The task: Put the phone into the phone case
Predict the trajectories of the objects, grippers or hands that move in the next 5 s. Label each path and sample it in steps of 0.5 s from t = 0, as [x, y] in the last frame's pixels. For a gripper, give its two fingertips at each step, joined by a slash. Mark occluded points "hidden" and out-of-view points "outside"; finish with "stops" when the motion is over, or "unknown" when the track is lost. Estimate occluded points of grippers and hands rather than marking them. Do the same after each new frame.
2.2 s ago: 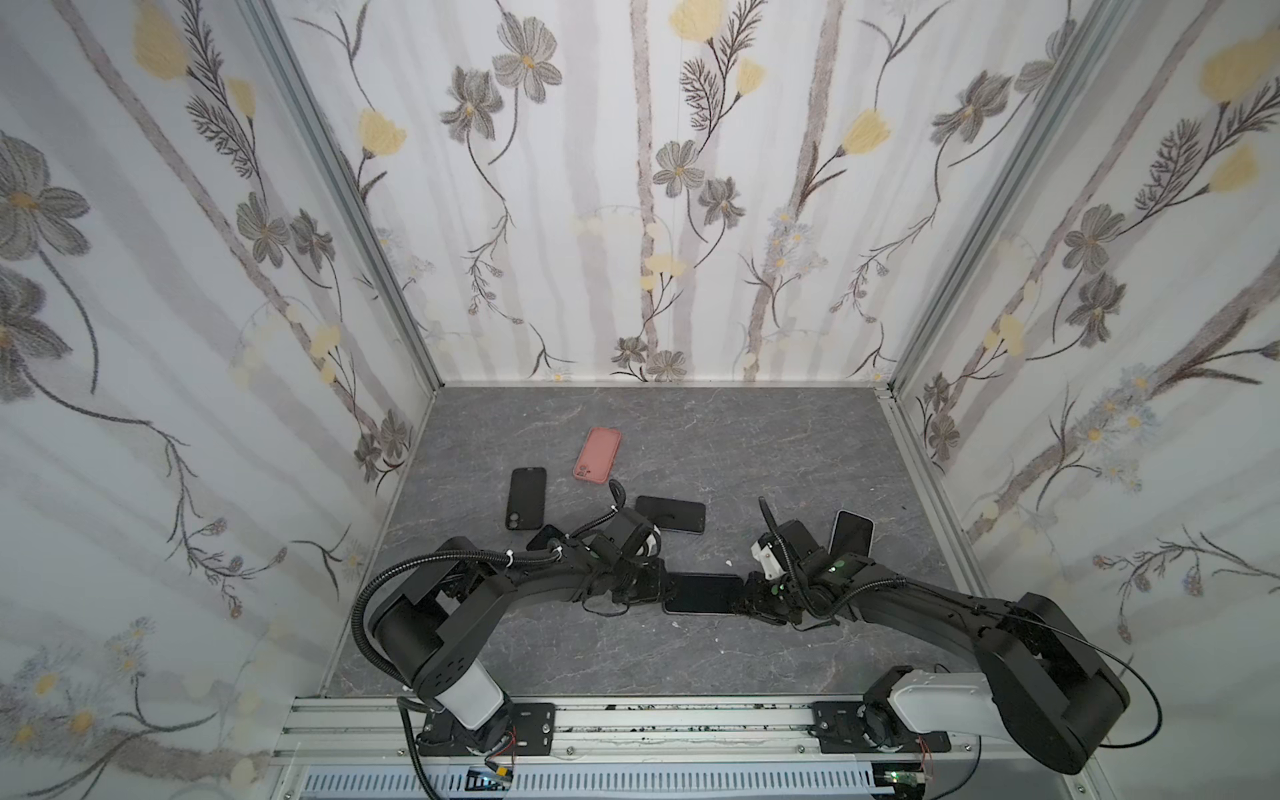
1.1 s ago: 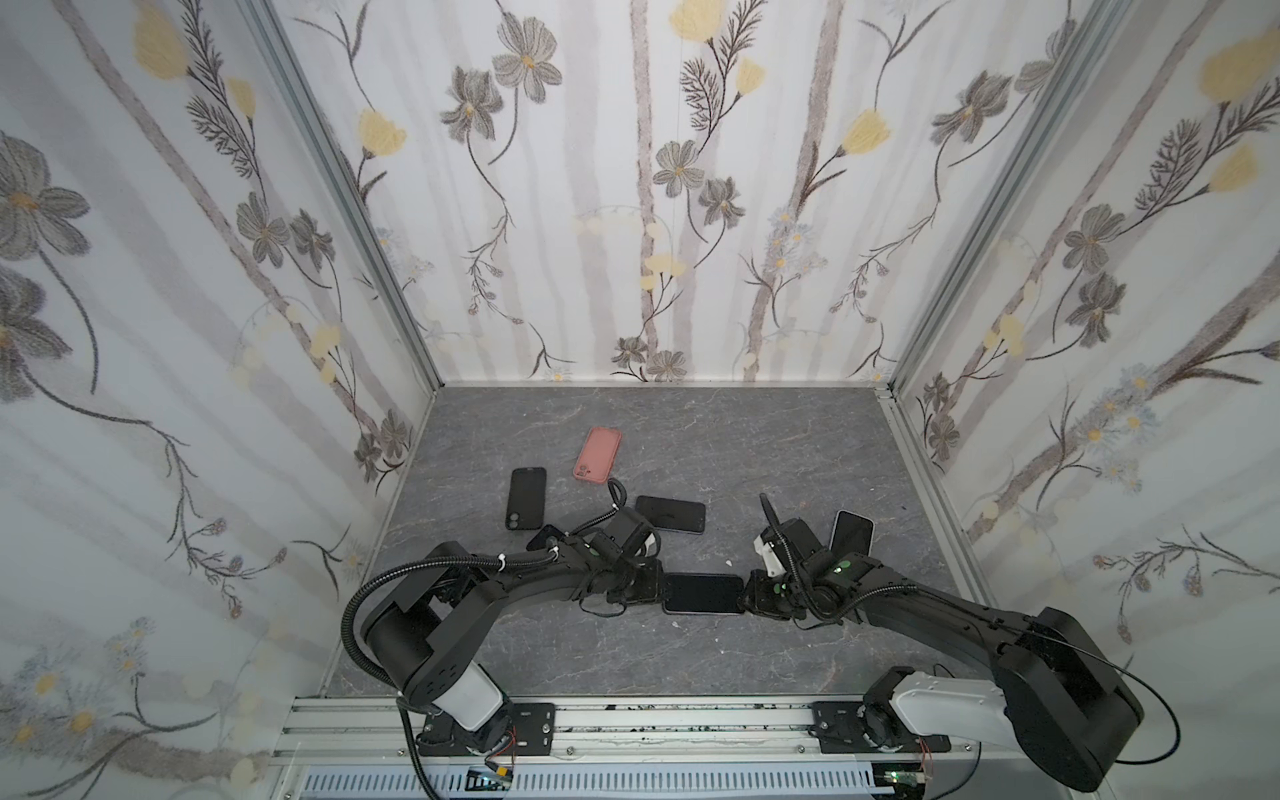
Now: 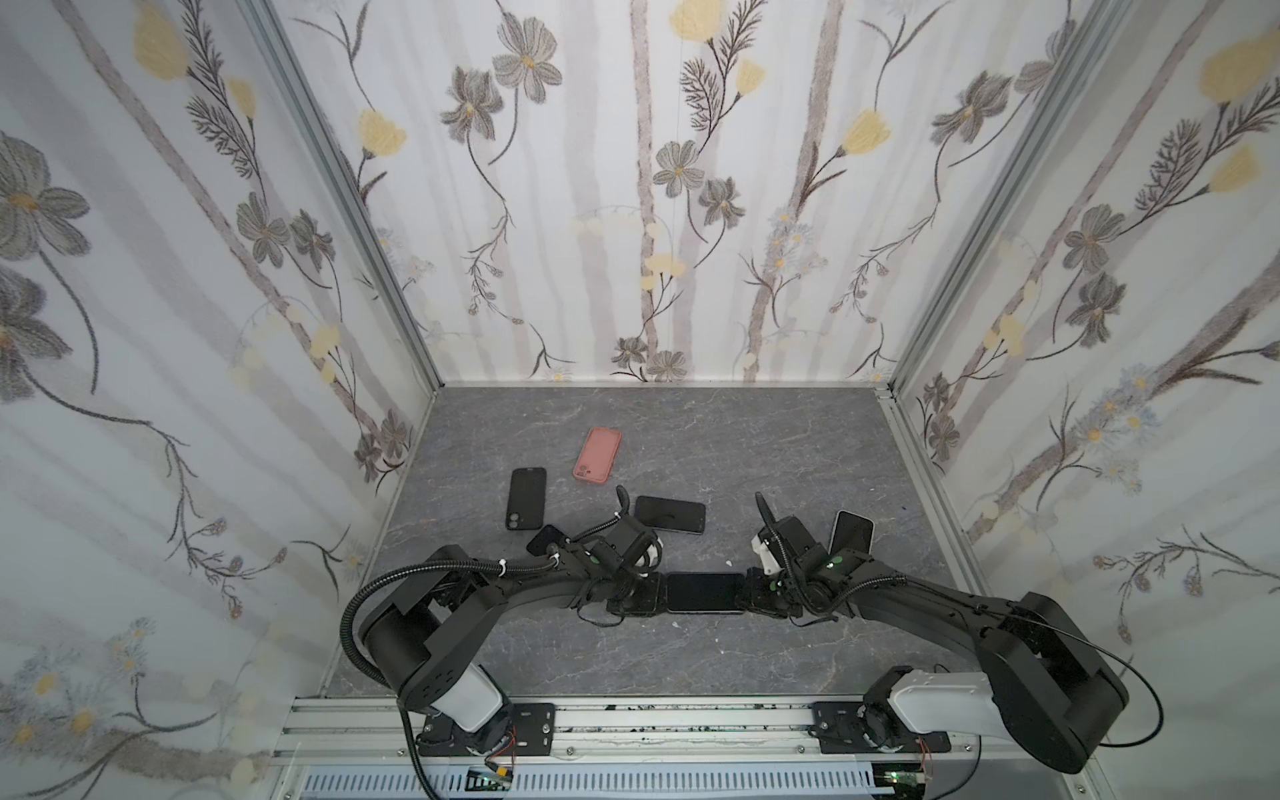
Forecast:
robot's left gripper: [664, 609]/[665, 609] [659, 591]/[673, 591] [660, 597]/[671, 597] [660, 598]/[670, 598] [660, 598]/[669, 598] [660, 598]/[668, 598] [656, 580]/[667, 580] [655, 577]/[667, 576] [659, 579]/[669, 579] [659, 584]/[669, 584] [663, 570]/[673, 570]
robot's right gripper: [735, 602]/[746, 605] [736, 593]/[748, 595] [739, 601]/[743, 602] [735, 601]/[744, 603] [743, 605]/[746, 606] [745, 612]/[746, 612] [728, 575]/[740, 575] [737, 576]/[741, 576] [740, 580]/[743, 580] [741, 586]/[742, 586] [735, 577]/[740, 576]

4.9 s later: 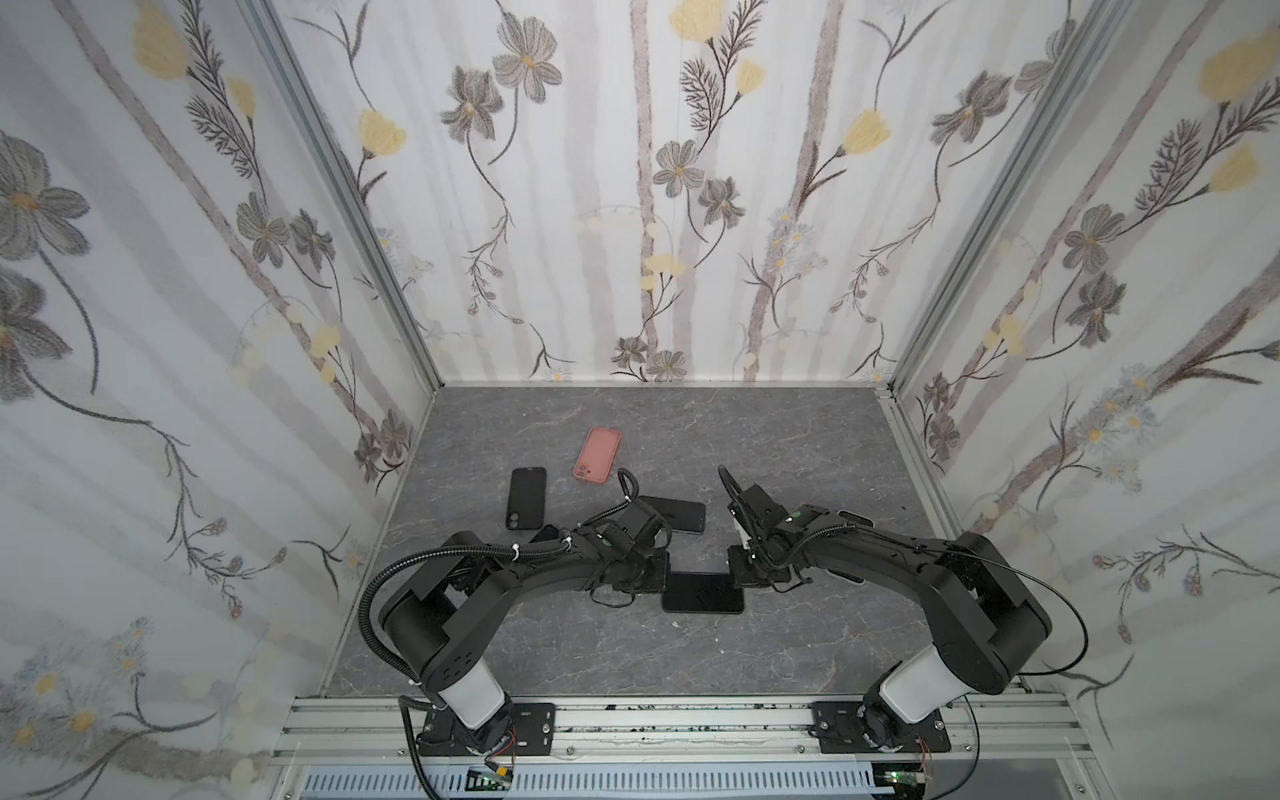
black phone in dark case: [702, 592] [702, 592] [702, 592] [702, 592] [702, 592] [724, 584] [768, 552] [763, 499] [764, 474] stops
robot's left gripper: [660, 582]/[670, 582] [649, 524]/[665, 526] [602, 506]/[640, 528] [593, 529]/[632, 573] [588, 530]/[627, 573] [584, 527]/[624, 570] [580, 526]/[622, 567] [578, 525]/[620, 565] [567, 515]/[613, 550] [553, 497]/[605, 522] [556, 459]/[604, 466]
robot's right gripper: [741, 584]/[742, 584] [713, 520]/[729, 512] [705, 566]/[718, 520] [698, 605]/[702, 554] [694, 621]/[697, 576] [713, 596]/[724, 564] [750, 555]/[774, 535] [746, 499]/[775, 492] [745, 473]/[778, 467] [748, 453]/[790, 446] [698, 495]/[726, 460]

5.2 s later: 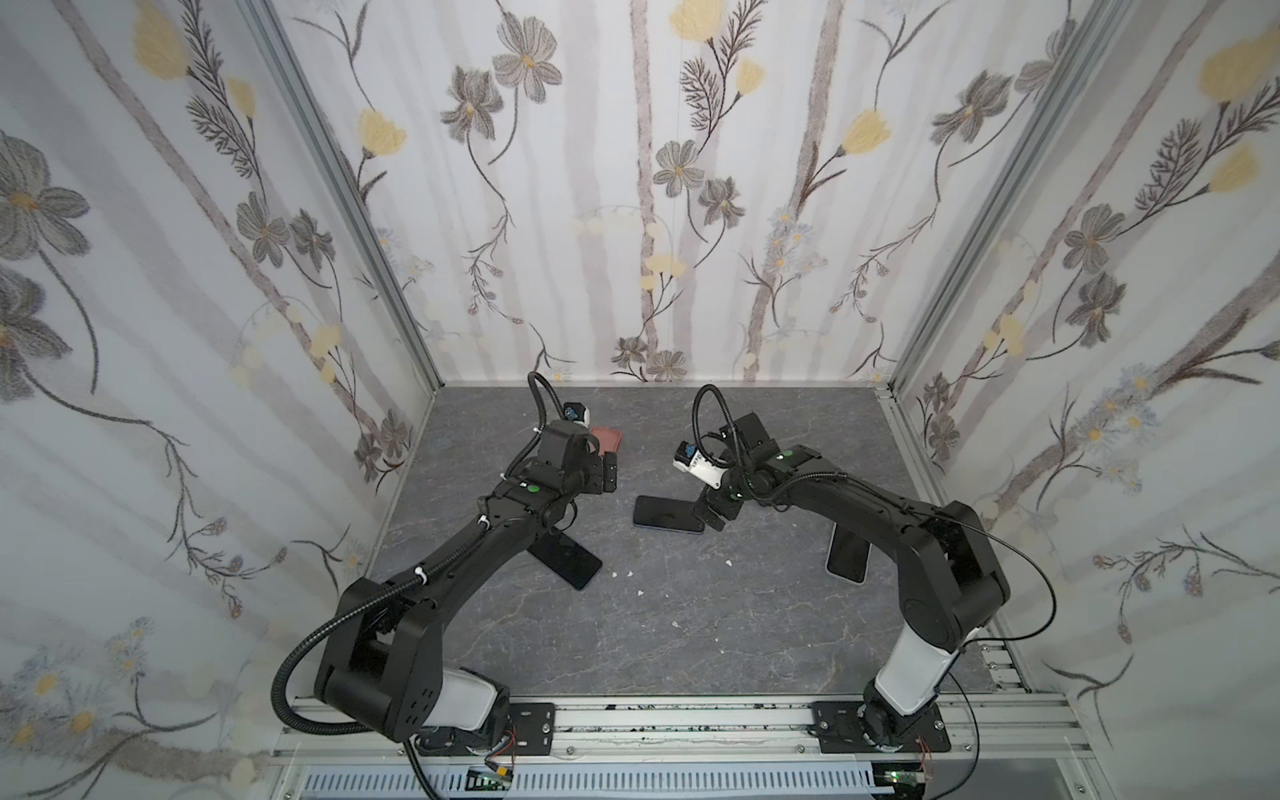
blue phone with black screen: [670, 514] [670, 514] [669, 515] [673, 514] [683, 512] [693, 500] [705, 484] [717, 473] stops
robot's left gripper: [567, 458]/[612, 461] [582, 480]/[622, 477] [578, 493]/[619, 490] [572, 488]/[613, 485] [572, 487]/[613, 483] [579, 480]/[618, 475] [607, 485]/[643, 481] [640, 435]/[670, 434] [639, 458]/[667, 456] [621, 452]/[653, 449] [612, 456]/[644, 454]
robot's right gripper: [691, 515]/[712, 475] [676, 523]/[687, 482] [667, 536]/[673, 498] [665, 525]/[673, 499] [675, 520]/[688, 498] [680, 510]/[697, 490] [690, 479]/[714, 467] [686, 460]/[705, 445] [692, 463]/[721, 444] [704, 463]/[748, 457] [706, 485]/[745, 484]

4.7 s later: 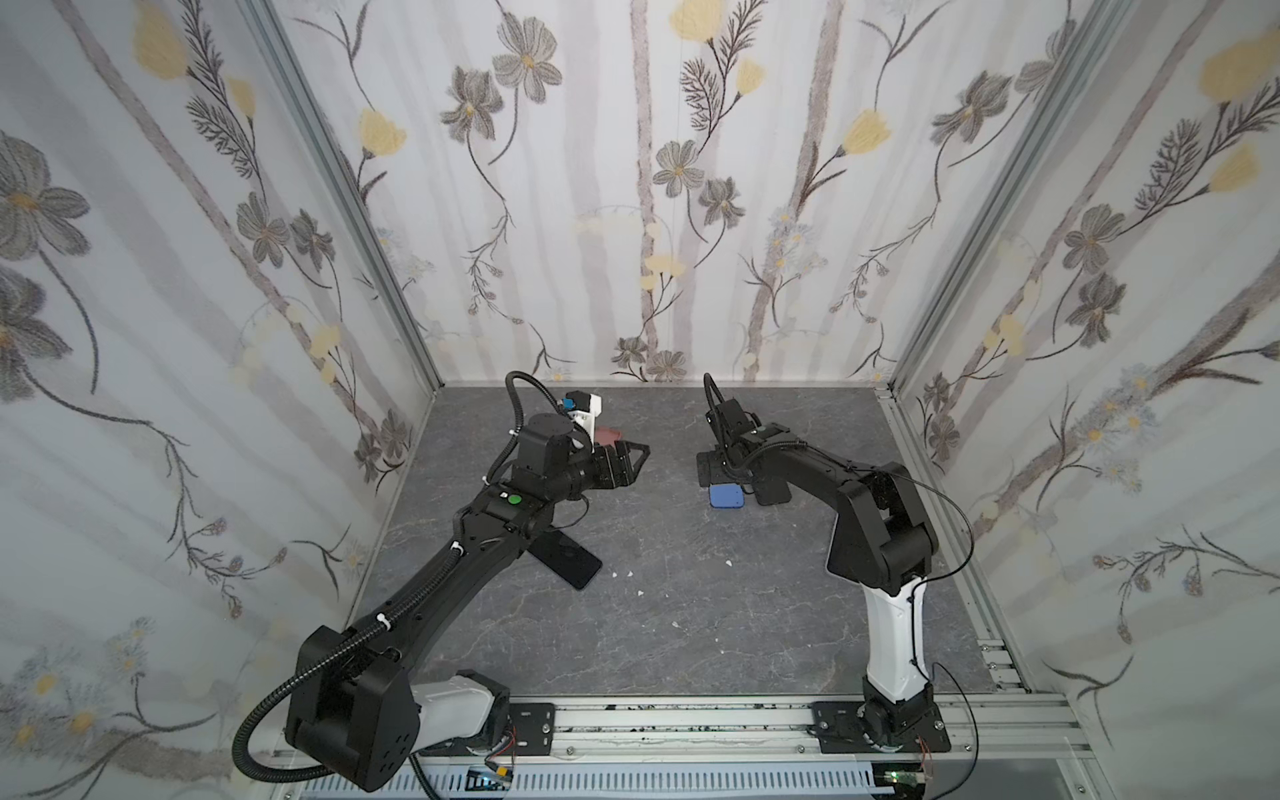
blue phone with black screen: [724, 478] [724, 478] [722, 479] [717, 480] [698, 478] [691, 491] [695, 497] [698, 506] [695, 502] [684, 466] [640, 360]
robot's left gripper: [616, 451]/[648, 450] [609, 456]/[642, 454] [601, 454]/[634, 451] [593, 439]/[630, 446] [612, 399]/[639, 445] [635, 408]/[638, 461] [678, 436]/[669, 489] [705, 456]/[691, 501] [692, 501]/[691, 505] [671, 470]/[672, 473] [626, 372]/[628, 374]
robot's right gripper: [707, 474]/[750, 470] [709, 481]/[741, 481] [710, 482]/[739, 482] [704, 480]/[731, 478] [689, 482]/[708, 476] [693, 498]/[699, 489] [702, 504]/[700, 493] [705, 514]/[700, 502] [714, 516]/[707, 505] [742, 463]/[750, 423] [737, 390]/[746, 358]

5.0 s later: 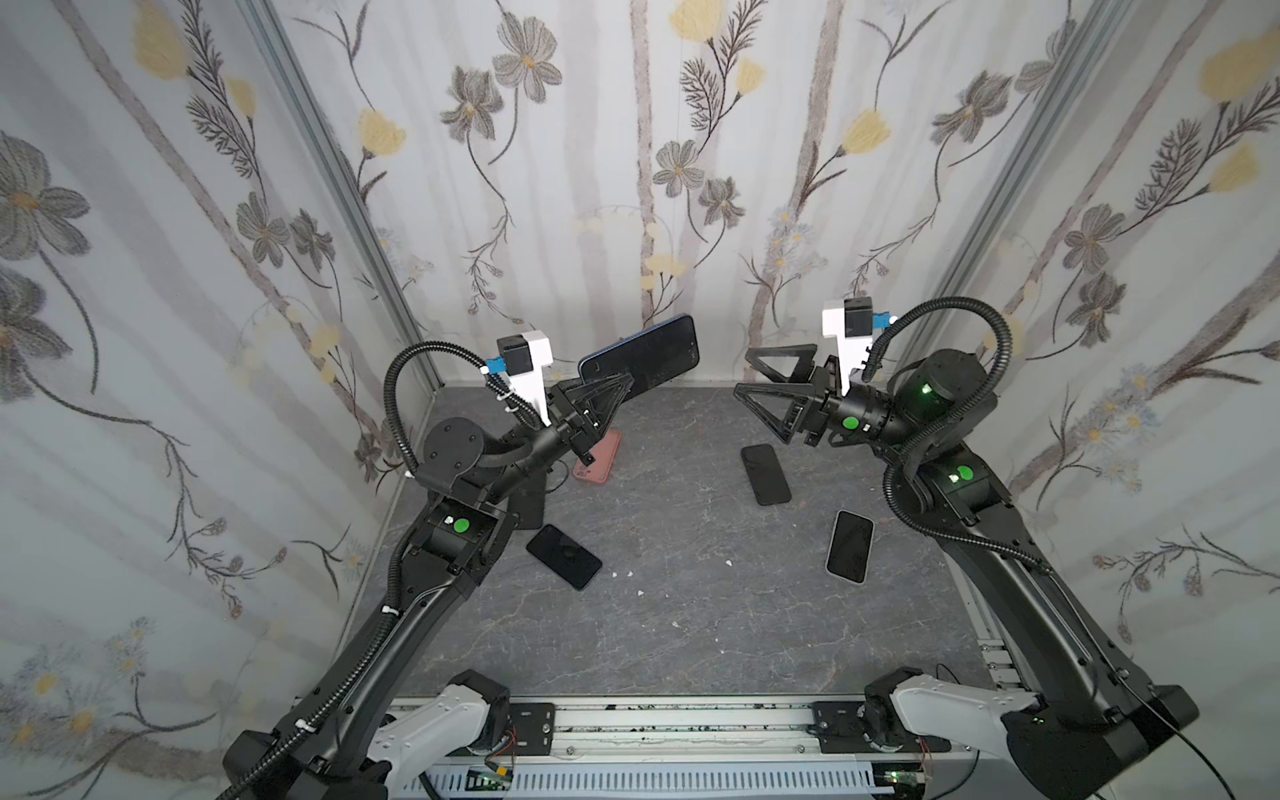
blue phone with black screen: [640, 360] [678, 394] [690, 390] [707, 387] [743, 393] [768, 402] [771, 406] [773, 406] [780, 410] [703, 473] [664, 504]
pink phone case: [598, 454] [598, 454] [598, 454] [598, 454] [598, 454] [597, 455] [616, 468] [642, 509] [654, 524] stops
robot's left gripper: [626, 372]/[628, 374] [658, 398]/[658, 400] [662, 404]/[663, 406] [578, 348]/[603, 351] [595, 372]/[620, 365] [612, 425]/[636, 421] [641, 447]/[663, 448] [684, 522]/[702, 531] [698, 502]/[717, 514] [599, 470]/[623, 468] [599, 486]/[620, 481]
robot's right gripper: [737, 390]/[746, 358] [721, 402]/[715, 380] [716, 396]/[715, 394] [734, 379]/[734, 378] [779, 386]/[780, 387] [788, 398]/[789, 399] [791, 402]/[792, 403] [793, 401]/[794, 402] [799, 406]/[800, 407] [712, 475]/[714, 475] [667, 501]/[668, 502]

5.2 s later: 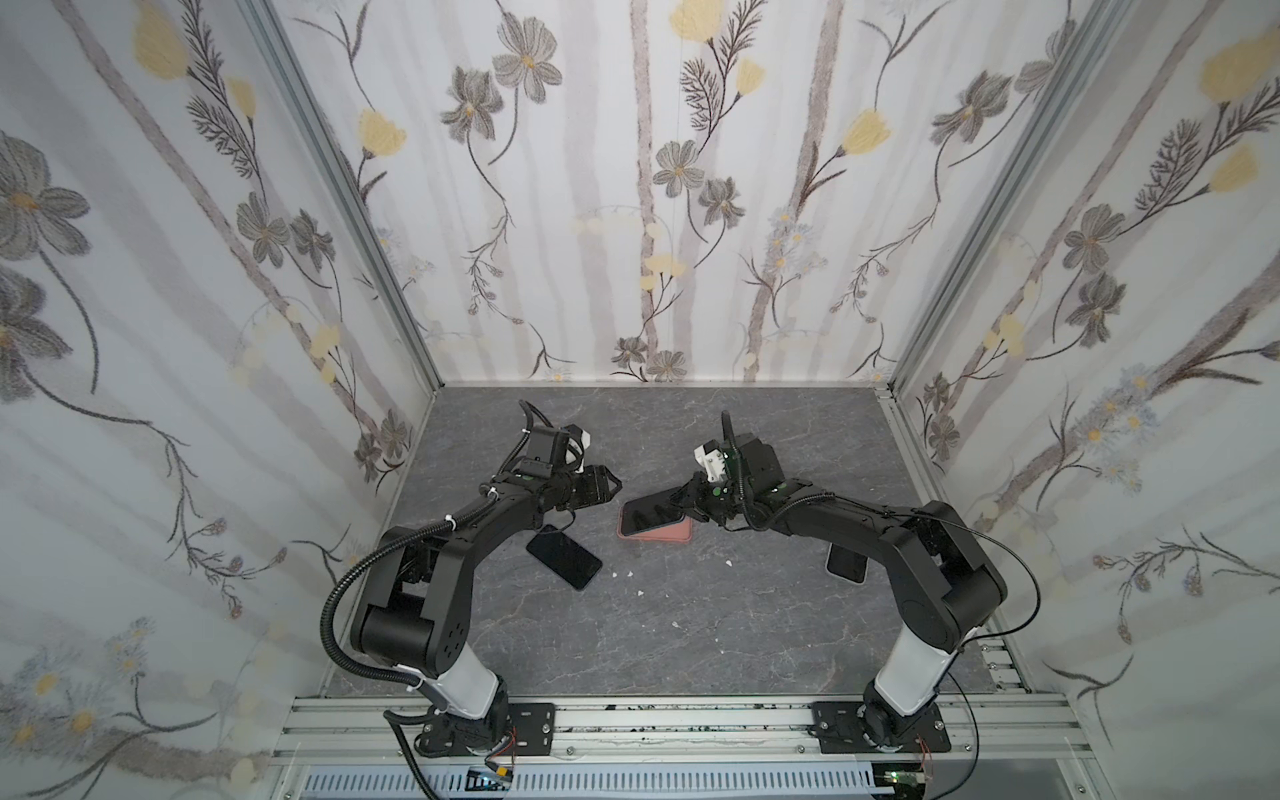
robot's left gripper: [600, 490]/[621, 485] [601, 496]/[622, 490] [610, 506]/[630, 498] [626, 525]/[644, 517] [609, 509]/[630, 502] [621, 525]/[640, 518] [617, 525]/[637, 520] stops
robot's right gripper: [667, 502]/[668, 503] [668, 497]/[669, 498] [666, 501]/[667, 502] [671, 506]/[672, 507] [674, 508]/[675, 509] [669, 511]/[670, 512] [668, 511]/[670, 513] [676, 510]/[690, 517] [694, 519]/[705, 523] [689, 532]/[693, 533] [690, 534]/[692, 535]

